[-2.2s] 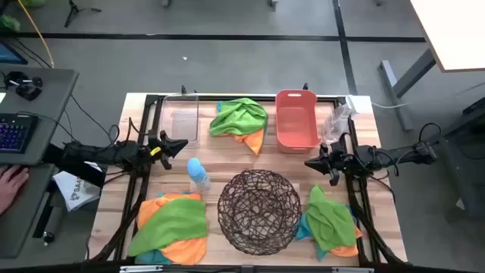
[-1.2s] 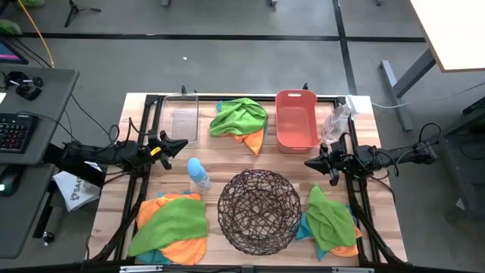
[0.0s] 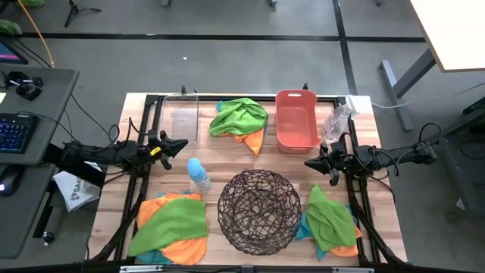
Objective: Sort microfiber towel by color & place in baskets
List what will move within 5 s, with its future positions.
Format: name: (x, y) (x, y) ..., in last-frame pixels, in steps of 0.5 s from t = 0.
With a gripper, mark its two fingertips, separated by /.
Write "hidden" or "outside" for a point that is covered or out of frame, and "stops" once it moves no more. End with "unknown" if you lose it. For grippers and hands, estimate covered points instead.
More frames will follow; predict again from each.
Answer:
green microfiber towel: (239, 117) (239, 117) (239, 117) (239, 117) (239, 117) (239, 117) (239, 117) (239, 117) (239, 117) (239, 118) (230, 104)
robot's left gripper: (188, 142)/(188, 142) (188, 142)/(188, 142) (188, 142)/(188, 142) (186, 140)/(186, 140) (180, 110)/(180, 110) (220, 99)/(224, 102) (229, 118)/(232, 122) (232, 117)/(236, 122) (232, 120)/(235, 124) (233, 128)/(236, 130) (230, 92)/(230, 92)

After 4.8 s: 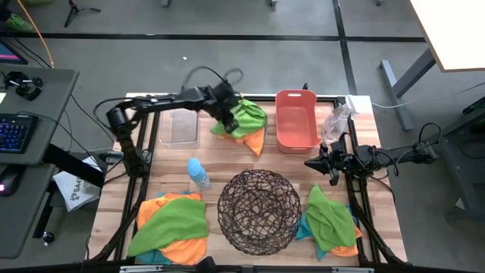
green microfiber towel: (240, 118) (214, 82) (199, 83) (187, 88) (189, 107) (185, 112) (182, 117) stops
robot's left gripper: (234, 118)/(234, 118) (198, 64)/(198, 64) (170, 95)/(170, 95) (175, 72)/(175, 72) (180, 100)/(180, 100) (164, 124)/(164, 124) (174, 122)/(174, 122) (178, 126)/(182, 128) (183, 99)/(190, 103) (189, 101)/(196, 104) (188, 103)/(195, 106)

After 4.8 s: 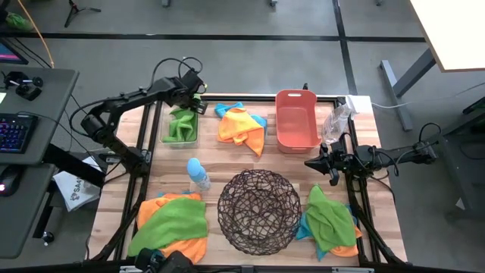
green microfiber towel: (330, 220) (330, 220) (330, 220) (330, 220) (330, 220) (330, 220) (330, 220) (330, 220) (330, 220) (327, 210) (322, 194)
robot's left gripper: (187, 103)/(194, 105) (191, 102)/(194, 103) (182, 90)/(182, 90) (171, 114)/(171, 114) (184, 117)/(185, 117) (176, 111)/(182, 115) (184, 106)/(185, 110) (161, 85)/(154, 88) (172, 91)/(167, 95) (171, 98)/(166, 102) (175, 104)/(170, 110)
robot's right gripper: (304, 163)/(304, 163) (304, 163)/(304, 163) (304, 164)/(304, 163) (304, 163)/(304, 163) (304, 164)/(304, 163) (304, 164)/(304, 163) (304, 163)/(304, 163) (334, 124)/(334, 124) (322, 186)/(324, 182) (327, 212)/(335, 205) (328, 219)/(332, 214)

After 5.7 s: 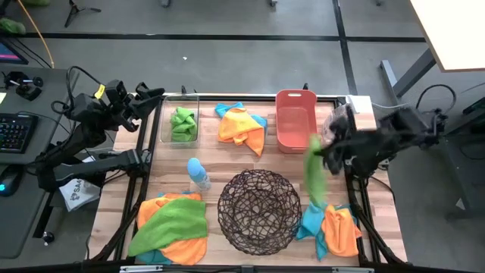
green microfiber towel: (314, 171) (244, 152) (206, 125) (196, 114) (191, 116) (190, 117) (191, 116) (194, 116) (190, 115) (184, 114) (181, 118)
robot's left gripper: (165, 90)/(162, 97) (136, 75)/(131, 83) (144, 76)/(139, 84) (148, 74)/(145, 80) (159, 79)/(158, 85) (181, 101)/(185, 105) (176, 112)/(181, 119) (185, 106)/(192, 117) (186, 107)/(186, 107) (165, 105)/(165, 105) (177, 110)/(177, 110)
robot's right gripper: (312, 152)/(312, 152) (238, 117)/(238, 117) (202, 108)/(202, 108) (192, 106)/(192, 106) (190, 99)/(190, 99) (185, 104)/(185, 104) (187, 102)/(187, 102) (188, 106)/(188, 106) (188, 107)/(188, 105) (207, 94)/(205, 89) (224, 87)/(220, 80)

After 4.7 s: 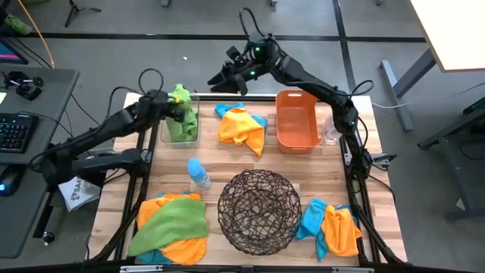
robot's left gripper: (173, 102)/(173, 102) (182, 120)/(182, 120) (179, 117)/(180, 119) (171, 109)/(176, 117) (169, 107)/(176, 114) (179, 164)/(182, 171) (166, 202)/(167, 212) (166, 221)/(166, 232) (168, 205)/(166, 216) (168, 213)/(166, 224) (166, 223)/(166, 223)
robot's right gripper: (212, 91)/(209, 86) (235, 92)/(232, 83) (246, 102)/(244, 90) (244, 102)/(243, 91) (264, 112)/(264, 101) (299, 132)/(299, 117) (311, 130)/(312, 115) (290, 178)/(286, 162) (280, 205)/(284, 194) stops

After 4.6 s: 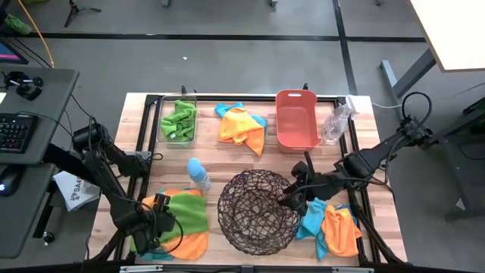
green microfiber towel: (174, 221) (171, 222) (171, 182) (171, 122) (172, 104) (175, 110) (178, 116) (179, 121) (179, 126) stops
robot's left gripper: (169, 216)/(166, 226) (165, 222)/(165, 222) (157, 173)/(157, 173) (152, 95)/(152, 95) (154, 82)/(154, 82) (165, 82)/(165, 82) (169, 85)/(169, 85) (168, 104)/(168, 104) (176, 123)/(176, 123) (175, 124)/(175, 124) (171, 111)/(175, 118)
robot's right gripper: (278, 202)/(283, 193) (279, 204)/(283, 192) (279, 204)/(281, 192) (282, 196)/(284, 183) (279, 185)/(280, 172) (278, 186)/(279, 172) (275, 177)/(277, 164) (274, 171)/(276, 159) (272, 168)/(276, 157) (272, 167)/(275, 157) (269, 157)/(273, 146)

